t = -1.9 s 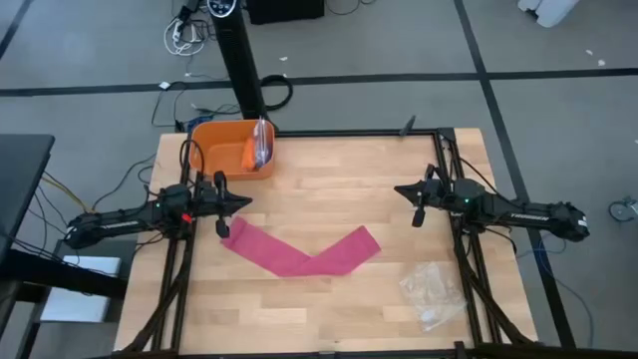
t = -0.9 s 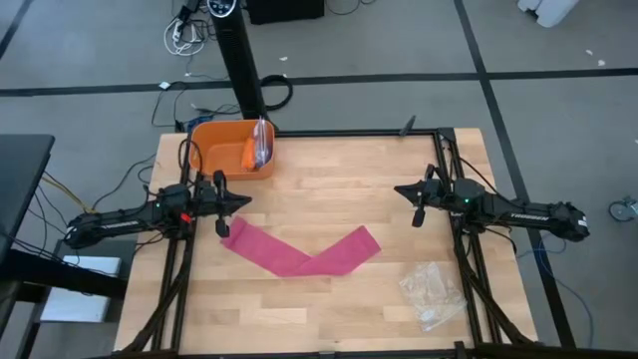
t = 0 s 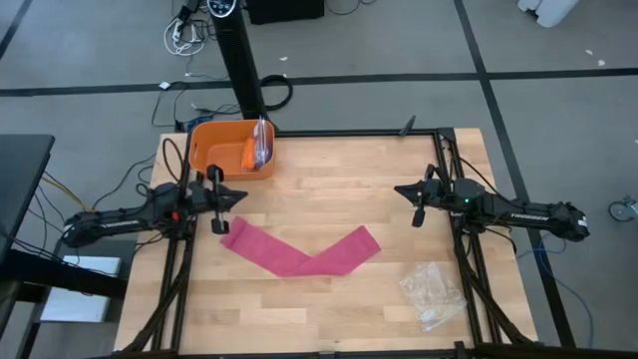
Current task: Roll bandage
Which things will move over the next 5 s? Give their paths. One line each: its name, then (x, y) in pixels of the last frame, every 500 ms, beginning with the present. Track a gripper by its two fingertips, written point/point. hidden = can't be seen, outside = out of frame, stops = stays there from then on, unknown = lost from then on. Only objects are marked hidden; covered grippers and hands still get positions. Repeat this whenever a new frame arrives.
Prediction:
pink bandage: (298, 255) (298, 255) (298, 255) (298, 255) (298, 255) (298, 255) (298, 255) (298, 255) (299, 256) (300, 262) (300, 270)
robot's left gripper: (249, 195)/(249, 196) (261, 194)/(261, 195) (277, 203)/(277, 204) (313, 220)/(313, 223) (344, 229)/(345, 238) (356, 226)/(358, 235) (357, 225)/(359, 233) (356, 232)/(356, 233) (366, 244)/(366, 244) (374, 269)/(374, 269) (363, 311)/(363, 311)

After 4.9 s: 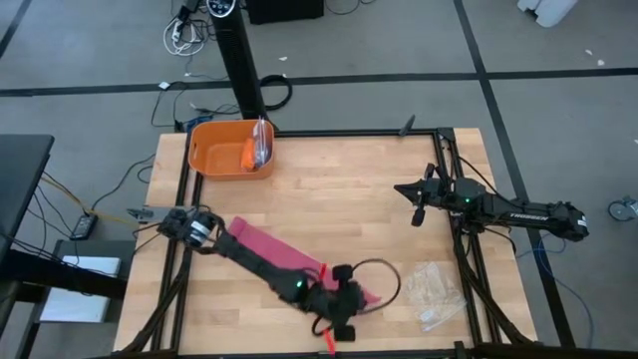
robot's left gripper: (366, 304)/(366, 304) (355, 324)/(356, 327) (358, 325)/(359, 337) (353, 326)/(353, 330) (352, 327)/(353, 329) (358, 329)/(359, 331) (369, 335)/(369, 337) (370, 322)/(370, 324) (360, 335)/(360, 335) (365, 338)/(365, 339) (385, 341)/(385, 341)

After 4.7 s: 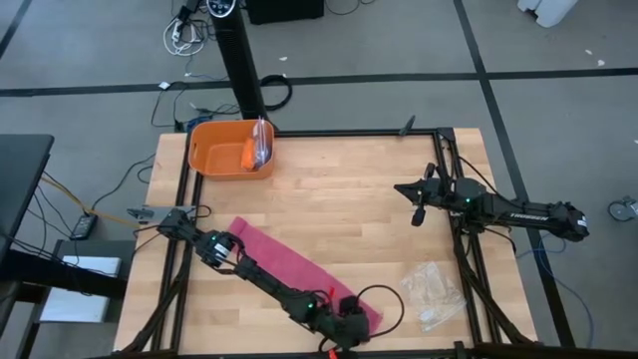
robot's left gripper: (370, 340)/(370, 341) (380, 323)/(380, 323) (347, 312)/(347, 313) (342, 326)/(342, 326) (362, 339)/(362, 340) (374, 333)/(374, 333) (364, 328)/(364, 329) (312, 284)/(312, 284) (280, 283)/(280, 284) (243, 269)/(243, 269) (222, 266)/(226, 267)
robot's right gripper: (394, 187)/(394, 186) (395, 185)/(395, 184) (394, 189)/(394, 189) (394, 191)/(394, 190) (394, 191)/(394, 190) (394, 191)/(394, 191) (393, 193)/(393, 192) (392, 196)/(392, 196) stops

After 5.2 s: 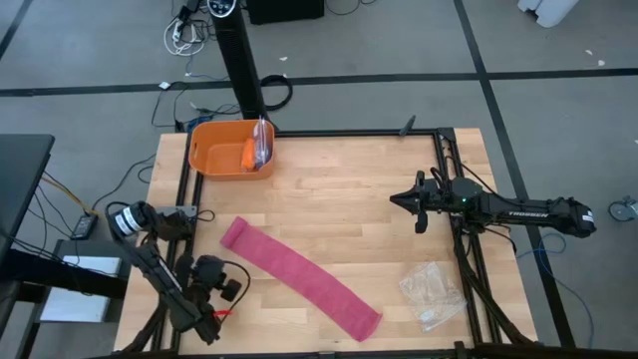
pink bandage: (302, 276) (302, 276) (302, 276) (302, 276) (302, 276) (303, 276) (304, 276) (306, 277) (310, 279) (316, 279) (321, 273)
robot's left gripper: (215, 260)/(221, 264) (217, 257)/(223, 262) (215, 246)/(221, 250) (221, 243)/(227, 246) (216, 243)/(222, 246) (220, 241)/(226, 245) (223, 238)/(229, 242) (229, 237)/(233, 240) (235, 241)/(236, 242) (268, 232)/(268, 233) (273, 207)/(273, 208)
robot's right gripper: (389, 199)/(389, 198) (389, 199)/(389, 198) (389, 200)/(389, 198) (389, 201)/(389, 199) (389, 201)/(389, 199) (390, 200)/(390, 198) (390, 201)/(390, 200) (390, 201)/(390, 199) (393, 201)/(392, 199) (395, 224)/(394, 223) (381, 223)/(380, 218)

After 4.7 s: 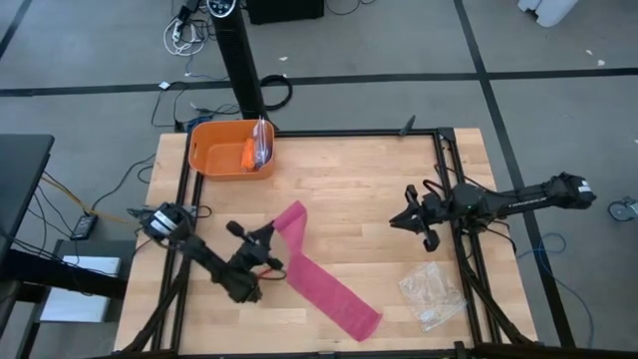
pink bandage: (319, 278) (322, 269) (324, 266) (324, 267) (326, 266) stops
robot's left gripper: (275, 221)/(275, 222) (271, 205)/(272, 206) (272, 206)/(273, 206) (276, 210)/(277, 211) (281, 211)/(282, 212) (289, 208)/(290, 209) (290, 211)/(291, 211) (294, 212)/(294, 213) stops
robot's right gripper: (390, 225)/(389, 221) (371, 219)/(370, 213) (336, 215)/(334, 207) (319, 203)/(317, 195) (315, 198)/(314, 191) (316, 199)/(315, 192) (321, 198)/(318, 190) (331, 207)/(328, 195) (331, 205)/(326, 195) (325, 212)/(319, 202) (320, 205)/(320, 205)

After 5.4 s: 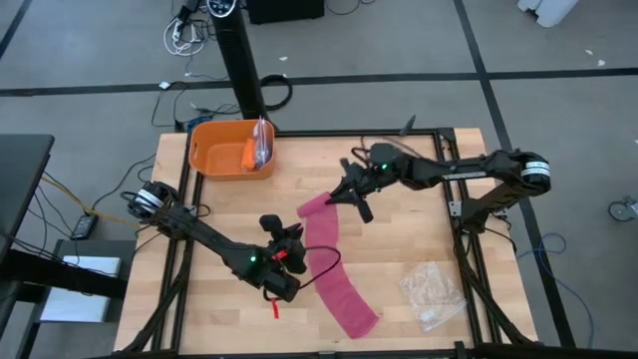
pink bandage: (331, 267) (335, 263) (337, 262) (336, 263) (336, 264) (336, 266) (335, 265) (335, 264) (334, 262) (330, 259) (327, 253)
robot's left gripper: (300, 223)/(303, 227) (285, 210)/(288, 213) (295, 231)/(296, 232) (330, 261)/(330, 262) (292, 231)/(292, 231) (289, 215)/(289, 216) (295, 209)/(297, 217) (297, 199)/(298, 207) (299, 201)/(300, 205) (297, 191)/(297, 191) (294, 185)/(294, 185)
robot's right gripper: (326, 200)/(326, 199) (331, 195)/(331, 194) (331, 193)/(331, 192) (331, 194)/(331, 193) (331, 194)/(330, 193) (326, 204)/(326, 203) (325, 202)/(325, 201) (325, 199)/(325, 198) (325, 200)/(325, 199) (328, 199)/(327, 193) (340, 208)/(340, 193)

